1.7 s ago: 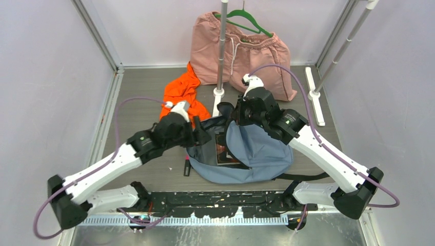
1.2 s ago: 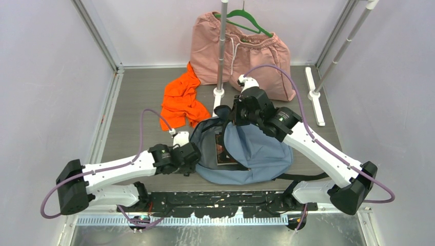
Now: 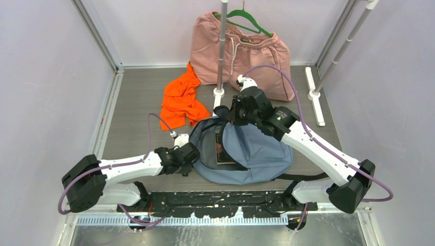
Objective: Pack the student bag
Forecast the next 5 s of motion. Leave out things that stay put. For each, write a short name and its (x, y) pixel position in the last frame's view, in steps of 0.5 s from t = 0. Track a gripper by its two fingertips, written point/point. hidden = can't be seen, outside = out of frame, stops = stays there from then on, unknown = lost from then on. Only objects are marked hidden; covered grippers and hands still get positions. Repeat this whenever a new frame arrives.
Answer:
black highlighter with pink cap: (186, 166) (196, 146) (210, 134) (219, 133) (218, 135) (218, 135) (218, 135) (219, 134) (219, 133) (201, 128) (174, 122)
robot's left gripper: (184, 167)/(187, 167) (174, 143)/(177, 142) (213, 143)/(217, 143) (212, 134)/(222, 132) (189, 125)/(200, 122) (201, 136)/(201, 136) (199, 133)/(205, 132) (208, 140)/(217, 139) (216, 137)/(223, 135) (214, 130)/(215, 130) (175, 127)/(176, 127)
robot's right gripper: (228, 116)/(229, 116) (228, 116)/(228, 116) (230, 116)/(231, 115) (232, 117)/(233, 117) (232, 117)/(233, 117) (232, 117)/(232, 117) (231, 117)/(232, 117) (231, 118)/(231, 118) (231, 118)/(231, 117) (231, 118)/(231, 118) (206, 131)/(212, 130)

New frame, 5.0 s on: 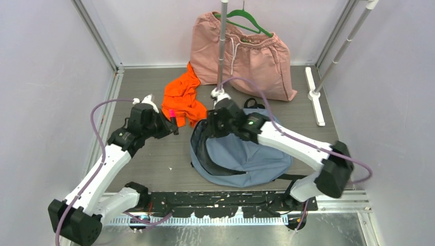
black highlighter with pink cap: (174, 122) (172, 137) (173, 148) (175, 154) (176, 155) (177, 156) (177, 156) (177, 156) (177, 156) (177, 156) (180, 152)
robot's left gripper: (175, 128)/(176, 127) (172, 140)/(173, 139) (172, 151)/(173, 150) (170, 144)/(180, 139) (200, 138)/(210, 136) (192, 133)/(202, 129) (173, 148)/(183, 143) (168, 158)/(179, 153) (171, 161)/(183, 156) (171, 160)/(183, 156) (176, 157)/(185, 154)
robot's right gripper: (205, 132)/(212, 131) (213, 129)/(230, 127) (249, 128)/(249, 128) (232, 143)/(232, 143) (234, 142)/(237, 142) (243, 143)/(252, 141) (241, 149)/(250, 147) (253, 141)/(253, 141) (242, 143)/(258, 140) (247, 143)/(248, 143) (256, 136)/(256, 136)

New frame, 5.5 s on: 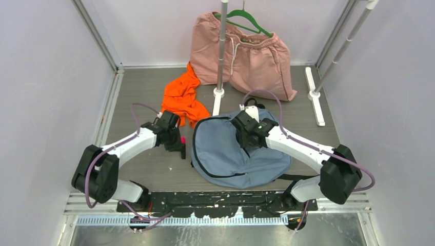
black highlighter with pink cap: (183, 148) (183, 144) (181, 143) (181, 143) (180, 144) (181, 137) (188, 131) (214, 131) (238, 137) (247, 141) hidden
robot's left gripper: (182, 150)/(182, 150) (181, 133)/(182, 133) (175, 140)/(186, 140) (177, 139)/(187, 142) (184, 135)/(185, 136) (179, 132)/(183, 132) (188, 116)/(192, 116) (215, 119)/(218, 119) (238, 130)/(241, 128) (247, 138)/(253, 135) (238, 138)/(247, 135)
robot's right gripper: (246, 143)/(256, 142) (246, 144)/(247, 144) (256, 139)/(256, 139) (254, 141)/(258, 140) (248, 142)/(261, 140) (239, 148)/(256, 143) (248, 145)/(254, 144) (256, 137)/(257, 137) (259, 135)/(259, 135) (259, 135)/(259, 135) (252, 140)/(257, 140)

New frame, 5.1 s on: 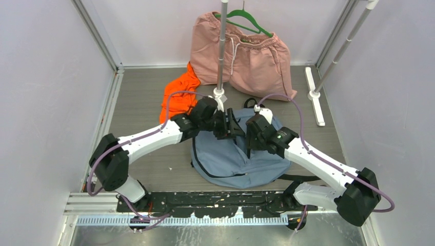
robot's left gripper: (236, 136)/(244, 133) (227, 124)/(234, 120) (224, 129)/(232, 125) (226, 127)/(233, 123) (228, 128)/(235, 124) (234, 129)/(237, 126) (234, 128)/(235, 127) (234, 128)/(236, 127) (232, 128)/(237, 124) (235, 128)/(240, 123) (239, 126)/(240, 124)
robot's right gripper: (248, 143)/(258, 144) (244, 118)/(251, 120) (234, 118)/(238, 121) (235, 122)/(236, 122) (239, 122)/(239, 122) (240, 124)/(240, 125) (240, 125)/(240, 125) (239, 123)/(243, 126) (241, 124)/(241, 124) stops

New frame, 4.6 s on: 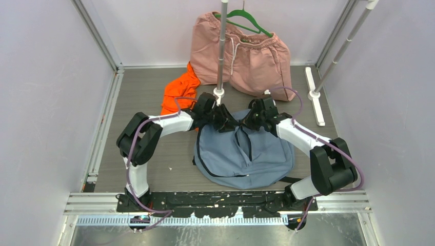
robot's left gripper: (235, 129)/(239, 125) (240, 125)/(241, 124) (240, 126)/(240, 125) (239, 126)/(239, 125) (239, 126)/(239, 126) (239, 127)/(239, 126) (238, 128)/(241, 124) (237, 121)/(240, 118) stops
robot's right gripper: (240, 123)/(240, 123) (242, 122)/(242, 123) (240, 122)/(242, 124) (243, 122)/(247, 125) (241, 120)/(248, 124) (246, 122)/(246, 122) (245, 122)/(245, 122) (245, 120)/(245, 120) (245, 121)/(245, 121) (246, 127)/(247, 127) (249, 138)/(249, 138)

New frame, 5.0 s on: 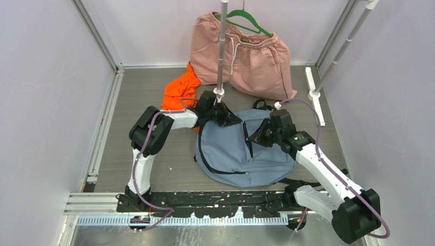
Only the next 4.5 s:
robot's left gripper: (241, 121)/(241, 120) (239, 120)/(240, 119) (236, 118)/(238, 115) (209, 103)/(214, 100) (211, 143)/(215, 143) (210, 125)/(220, 128) (211, 115)/(218, 121) (223, 119)/(225, 128) (224, 124)/(224, 126) (222, 118)/(222, 118)
robot's right gripper: (249, 139)/(250, 139) (254, 160)/(254, 160) (251, 161)/(262, 166) (257, 150)/(270, 158) (265, 123)/(277, 132) (248, 121)/(263, 127) (240, 123)/(257, 127) (240, 126)/(258, 129) (247, 126)/(265, 130) (246, 127)/(263, 131)

